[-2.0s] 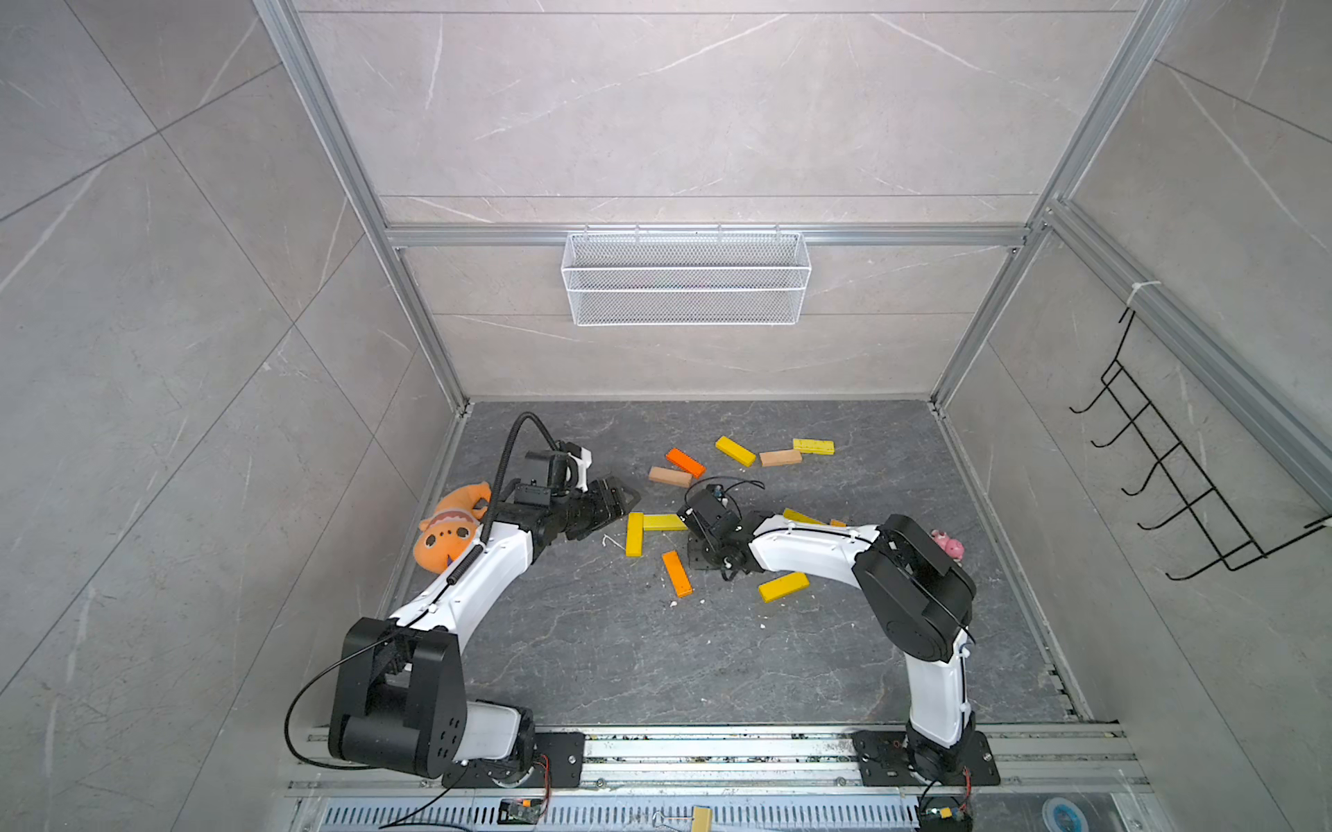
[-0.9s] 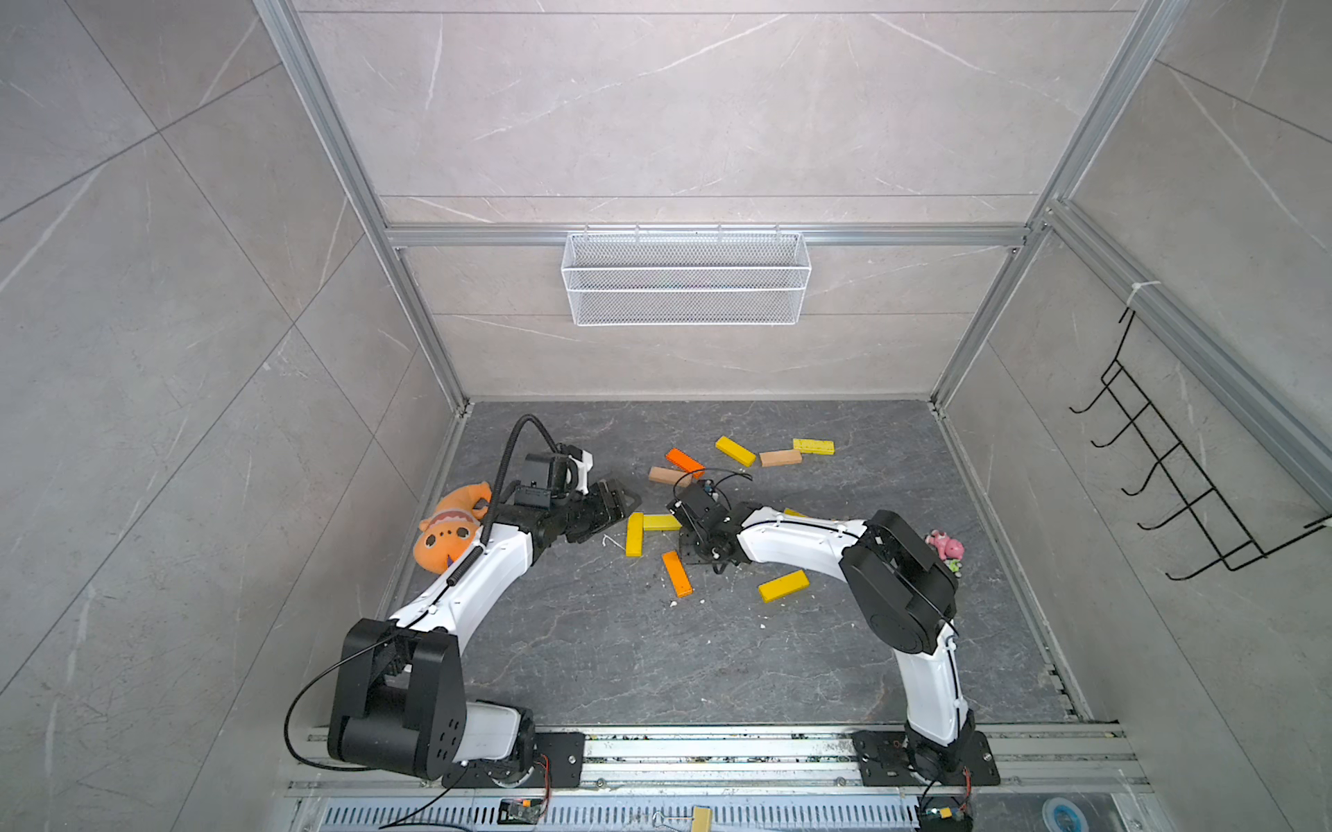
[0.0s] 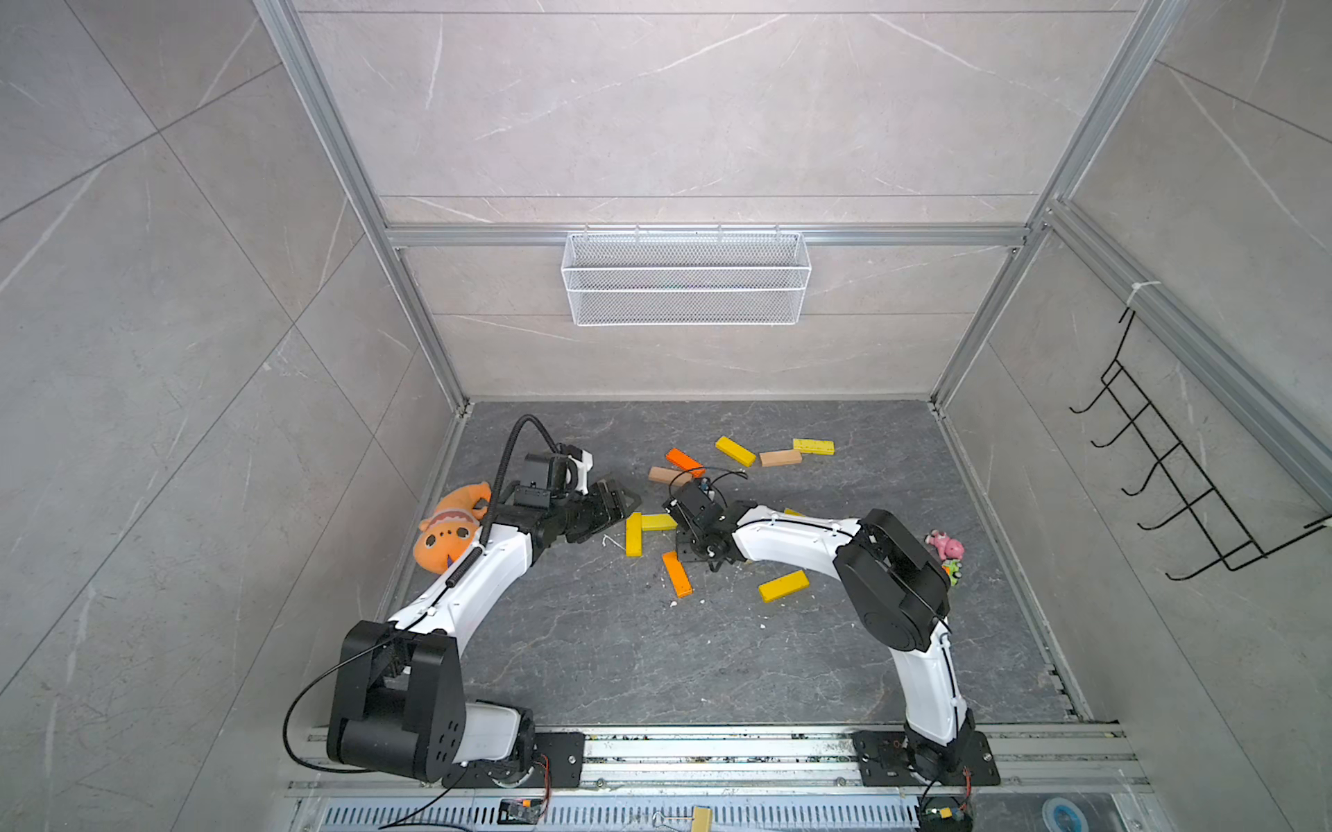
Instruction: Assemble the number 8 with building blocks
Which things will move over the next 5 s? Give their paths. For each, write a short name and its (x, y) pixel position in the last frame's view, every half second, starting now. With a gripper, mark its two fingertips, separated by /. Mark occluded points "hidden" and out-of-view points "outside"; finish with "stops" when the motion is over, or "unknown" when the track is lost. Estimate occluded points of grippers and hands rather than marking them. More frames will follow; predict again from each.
robot's left gripper: (611, 517)/(640, 501) (611, 517)/(640, 501) (610, 519)/(639, 503) (601, 525)/(632, 509) (585, 546)/(617, 529) (560, 563)/(598, 543) (530, 561)/(569, 538) (529, 561)/(568, 539) (532, 562)/(571, 540) stops
robot's right gripper: (688, 545)/(704, 544) (686, 544)/(705, 543) (683, 545)/(708, 543) (683, 565)/(709, 556) (673, 577)/(696, 561) (669, 581)/(687, 565) (667, 580)/(683, 566) (663, 575)/(671, 563) (662, 576)/(668, 564) stops

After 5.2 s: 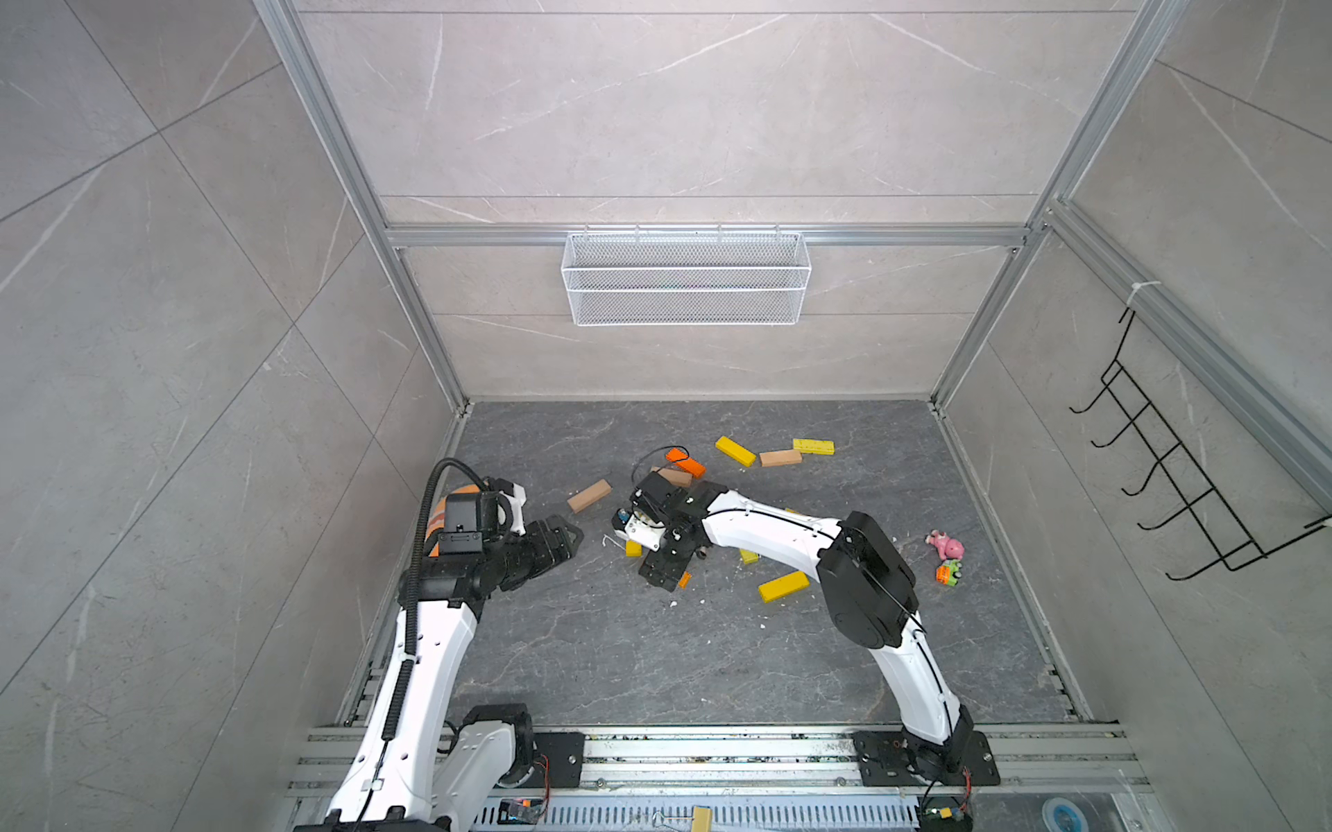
robot's left gripper: (544, 556)/(581, 535) (548, 554)/(584, 533) (577, 560)/(613, 542) (616, 568)/(652, 553) (619, 563)/(653, 546) (618, 564)/(652, 548) (620, 563)/(654, 546) (628, 571)/(660, 554) (632, 569)/(666, 553) (638, 566)/(672, 552) (644, 562)/(678, 548)
robot's right gripper: (653, 583)/(671, 548) (655, 576)/(681, 536) (682, 551)/(718, 535) (694, 578)/(715, 579) (677, 592)/(694, 592) (677, 581)/(691, 581) (684, 579)/(695, 579) (687, 577)/(698, 578) (683, 573)/(692, 574) stops

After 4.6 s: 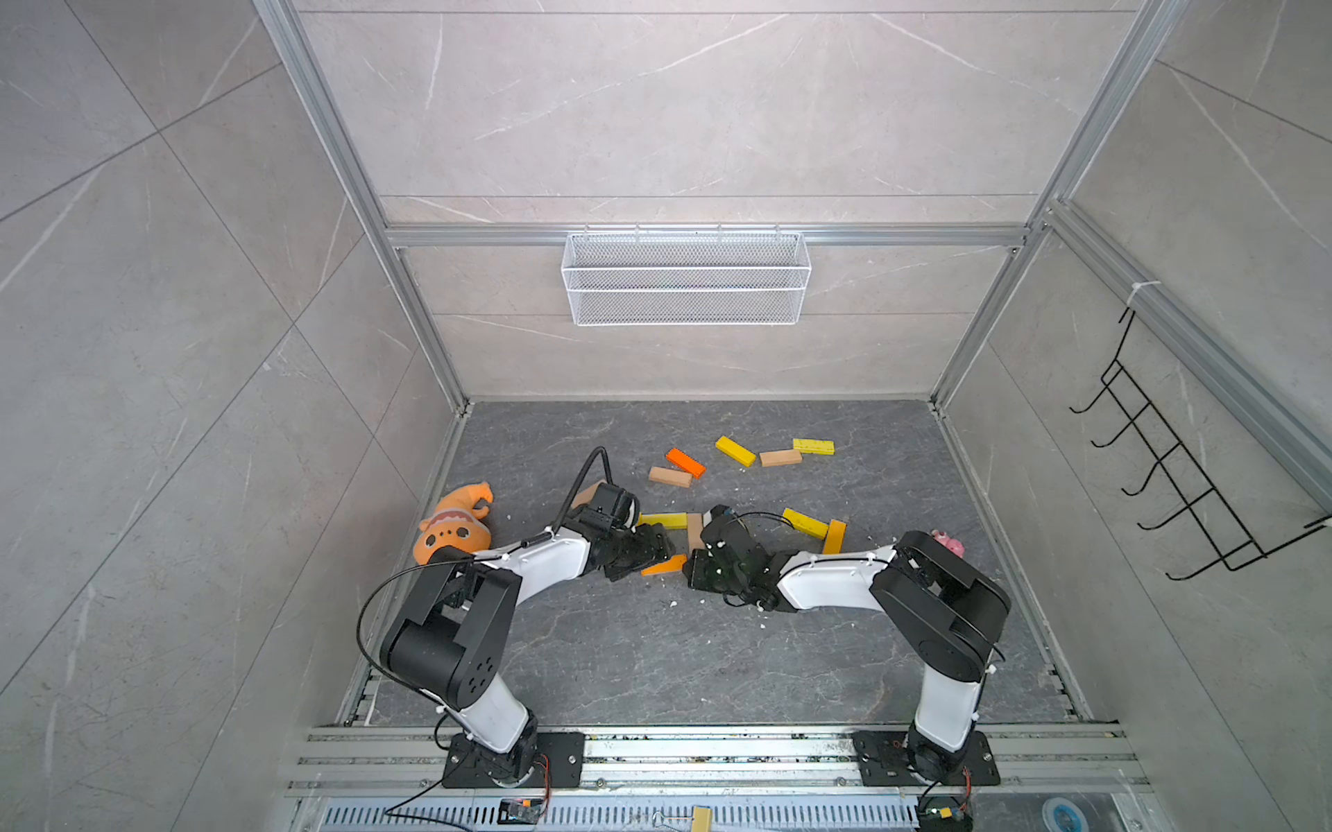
robot's left gripper: (640, 565)/(675, 551) (644, 561)/(678, 547) (642, 560)/(677, 547) (638, 548)/(674, 534) (632, 553)/(668, 539) (620, 550)/(656, 534) stops
robot's right gripper: (683, 568)/(690, 570) (687, 564)/(694, 565) (686, 564)/(694, 566) (688, 580)/(697, 582) (672, 581)/(678, 581) (657, 578)/(663, 578) (652, 575)/(656, 575) (648, 572)/(652, 572) (653, 574)/(658, 575) (670, 574)/(674, 574) (672, 571)/(676, 572)

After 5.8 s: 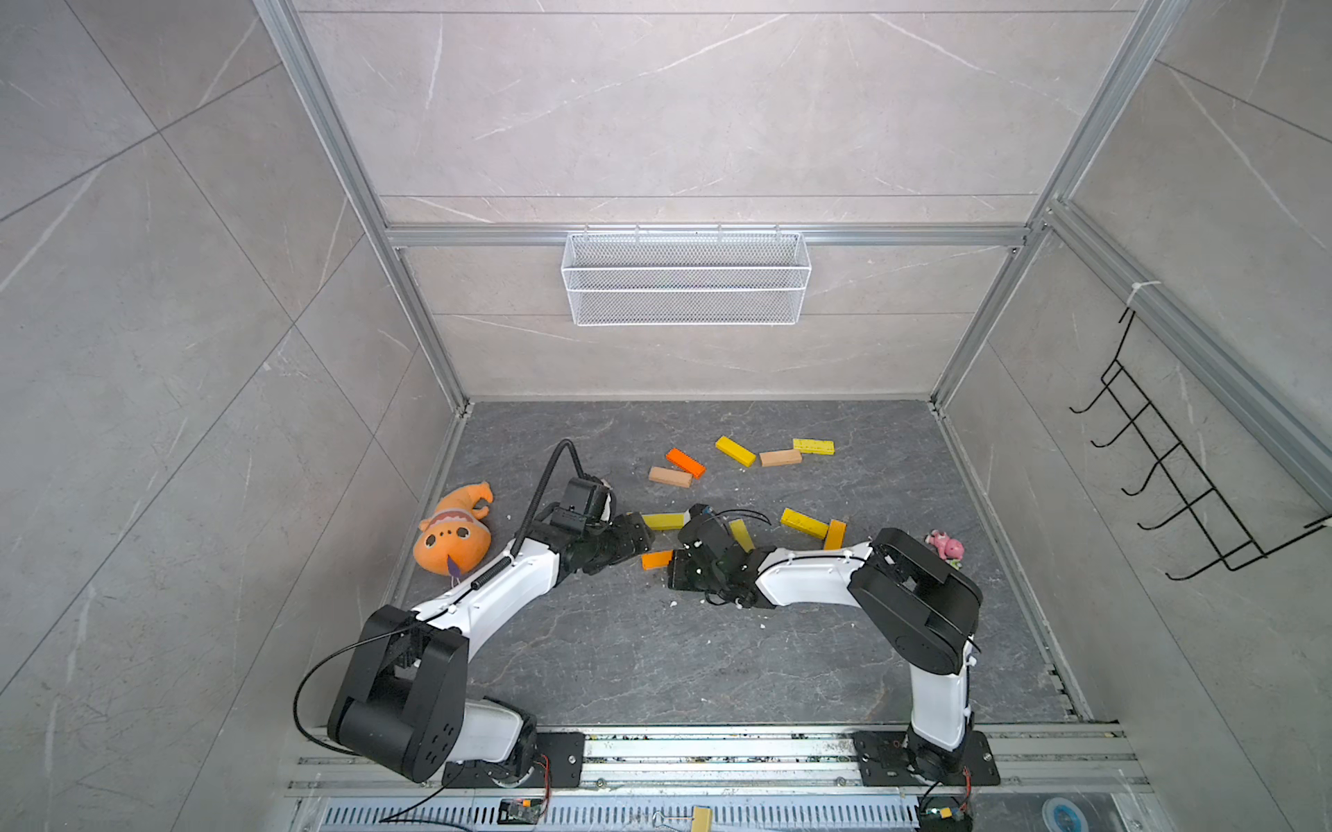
robot's right gripper: (668, 569)/(671, 569) (662, 570)/(666, 571) (652, 572)/(656, 573) (653, 570)/(657, 570) (654, 568)/(657, 569) (656, 570)/(661, 570) (703, 547)/(723, 546) (727, 543)/(754, 537) (734, 543)/(755, 537) (736, 543)/(752, 540) (720, 559)/(735, 555)

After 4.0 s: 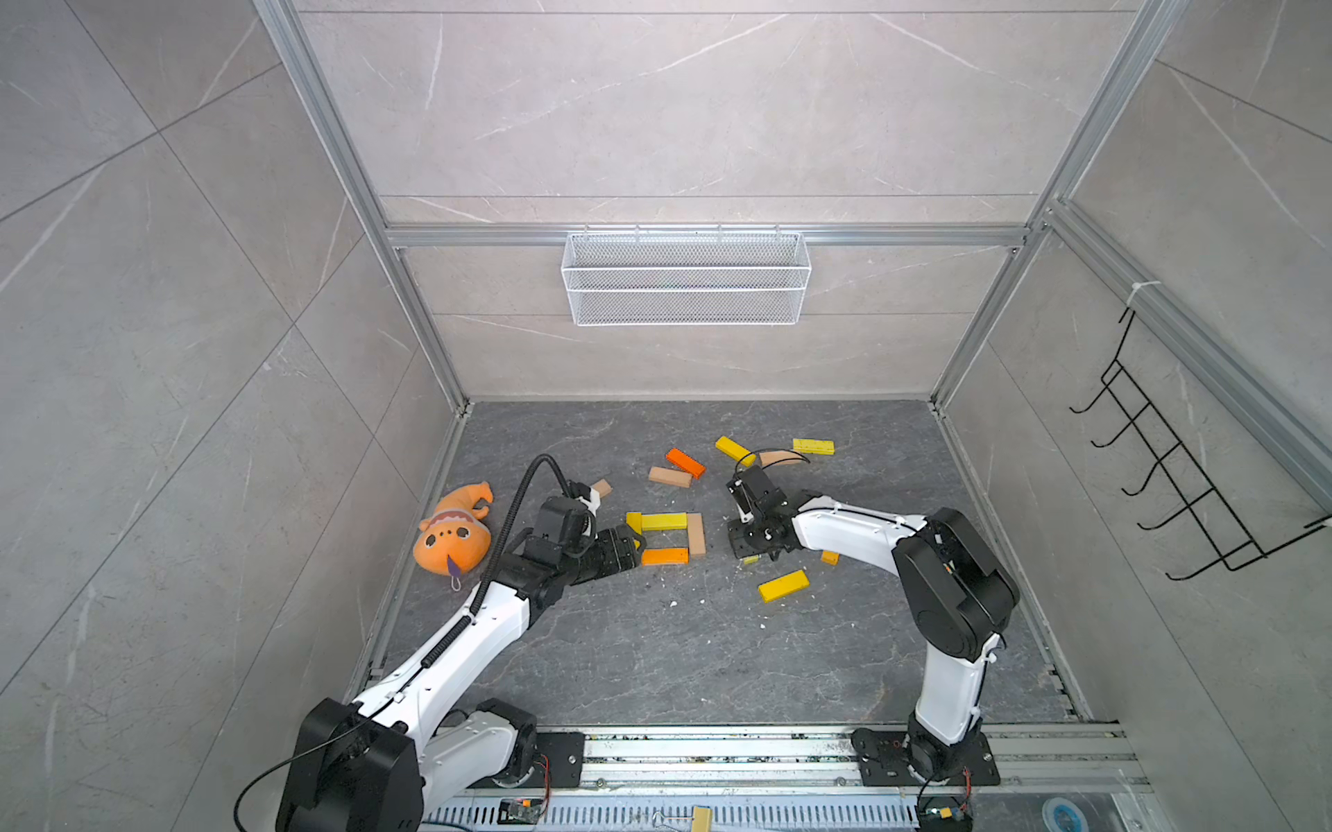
yellow block: (743, 543) (740, 549) (734, 560) (721, 587) (709, 586) (703, 585) (701, 583) (701, 580) hidden (703, 578) (703, 578)
robot's left gripper: (607, 554)/(644, 542) (607, 556)/(644, 544) (606, 561)/(642, 547) (600, 556)/(632, 539) (598, 558)/(628, 540) (597, 557)/(626, 538) (597, 557)/(626, 538) (598, 557)/(627, 538) (600, 560)/(629, 542) (659, 552)/(694, 548) (743, 559)/(773, 575)
robot's right gripper: (734, 543)/(755, 537) (736, 543)/(752, 540) (720, 559)/(735, 555) (714, 588)/(730, 586) (698, 586)/(714, 585) (694, 585)/(710, 584) (692, 580)/(707, 579) (692, 579)/(708, 577) (699, 584)/(726, 581) (745, 595)/(776, 592) (788, 620)/(820, 617)

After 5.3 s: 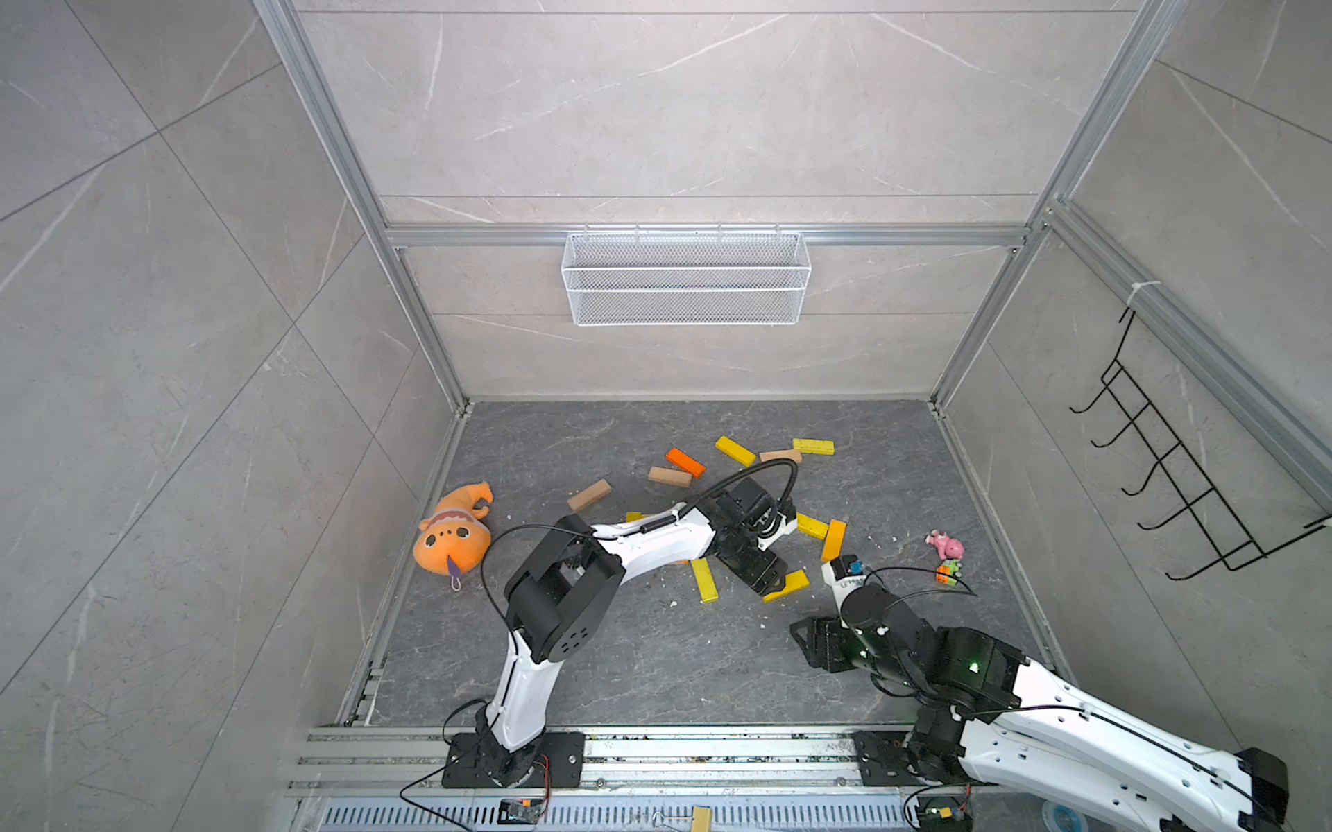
golden yellow block: (783, 587) (783, 587) (783, 587) (748, 578) (679, 580) (626, 593) stops
robot's left gripper: (757, 567)/(783, 589) (772, 571)/(793, 594) (783, 578)/(795, 595) (762, 569)/(773, 582) (670, 572)/(685, 580) (607, 586)/(625, 589) (619, 593)/(635, 593) (625, 589)/(641, 588) stops
robot's right gripper: (792, 630)/(824, 625) (794, 643)/(826, 634) (797, 642)/(829, 633) (778, 638)/(808, 628) (740, 624)/(771, 609) (726, 617)/(757, 602) (727, 611)/(759, 596) stops

